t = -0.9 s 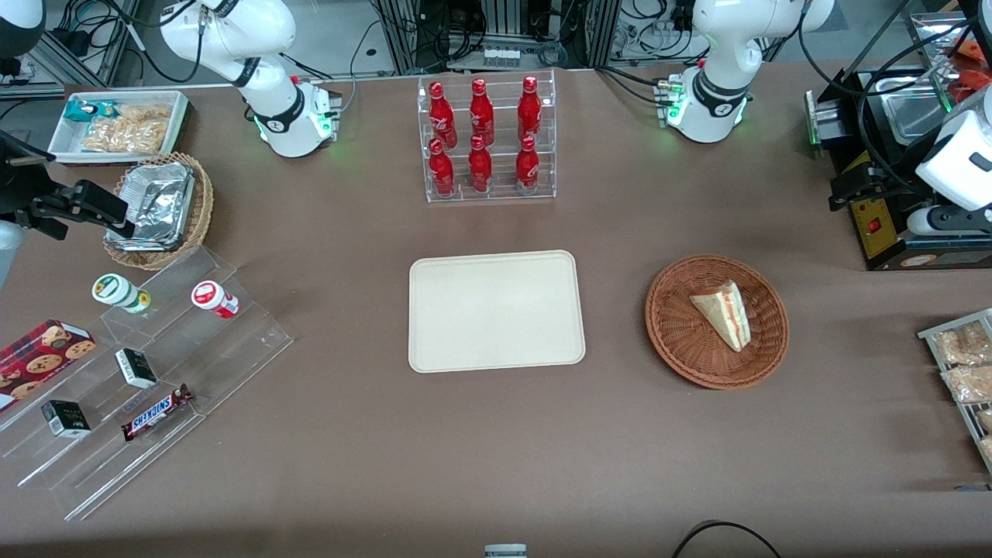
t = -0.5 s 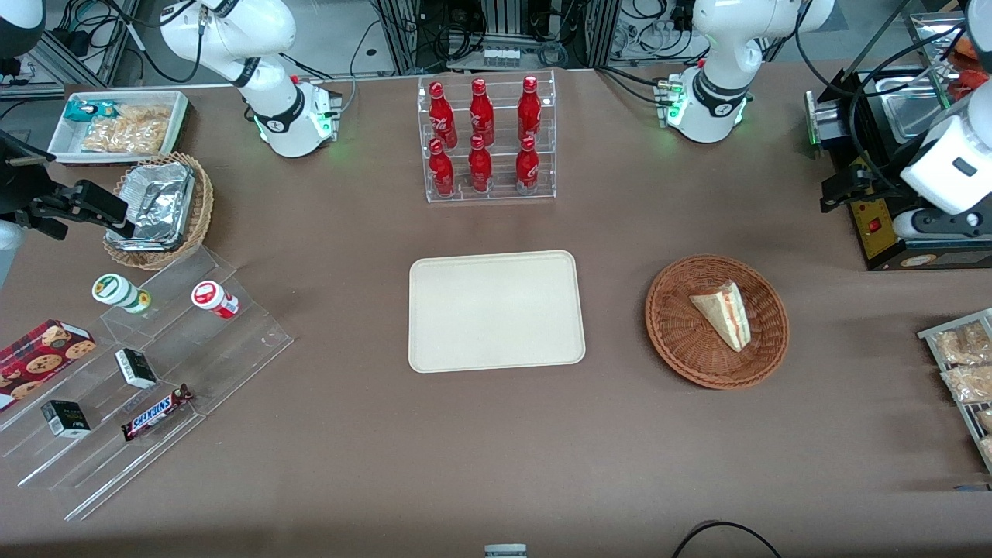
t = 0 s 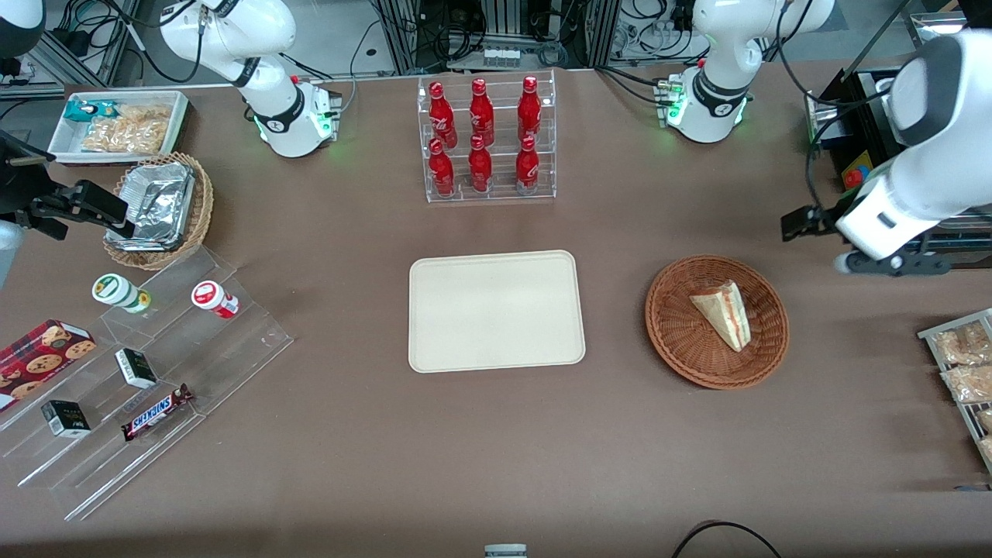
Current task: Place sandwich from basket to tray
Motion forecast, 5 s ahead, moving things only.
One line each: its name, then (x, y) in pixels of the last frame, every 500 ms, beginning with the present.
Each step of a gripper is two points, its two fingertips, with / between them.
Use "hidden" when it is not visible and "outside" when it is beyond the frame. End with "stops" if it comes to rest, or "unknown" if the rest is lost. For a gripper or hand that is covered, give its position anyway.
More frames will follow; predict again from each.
triangular sandwich: (724, 313) (724, 313) (724, 313) (724, 313) (724, 313) (724, 313) (719, 313) (705, 312) (657, 312) (590, 314) (524, 315)
gripper: (787, 235)/(843, 236) (758, 265)/(807, 266) (732, 284)/(775, 273) (717, 301)/(751, 279) (711, 304)/(742, 280) (707, 310)/(732, 290) (718, 306)/(724, 302) (712, 296)/(718, 293) (660, 292)/(667, 290) (584, 295)/(591, 294) (517, 294)/(524, 293)

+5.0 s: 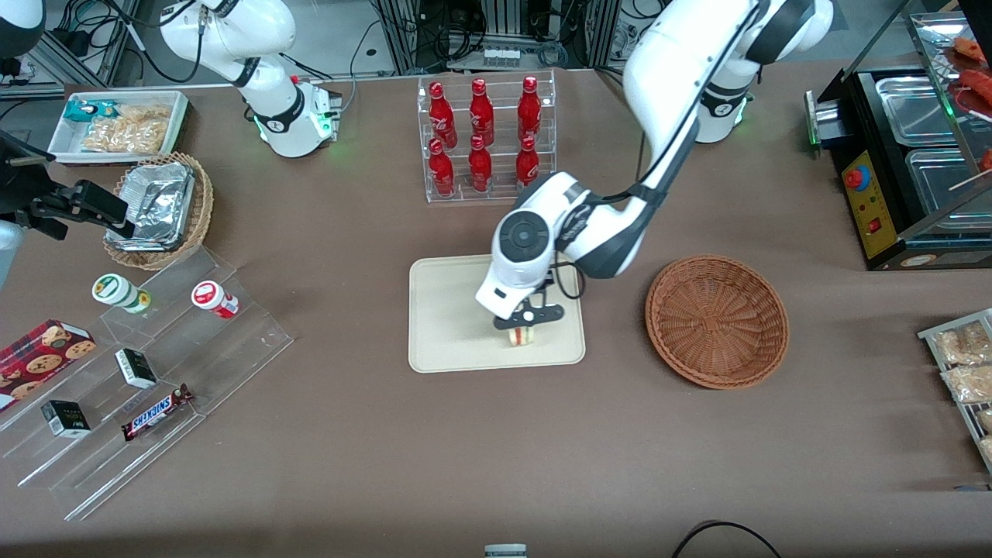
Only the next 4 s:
triangular sandwich: (521, 315) (499, 315) stops
gripper: (514, 293)/(520, 292) (496, 295)/(502, 294) (485, 296)/(503, 293) (475, 287)/(518, 280) (530, 295)/(574, 279) (603, 294)/(650, 280) (672, 286)/(722, 274) (732, 245)/(786, 239) (778, 217)/(836, 216)

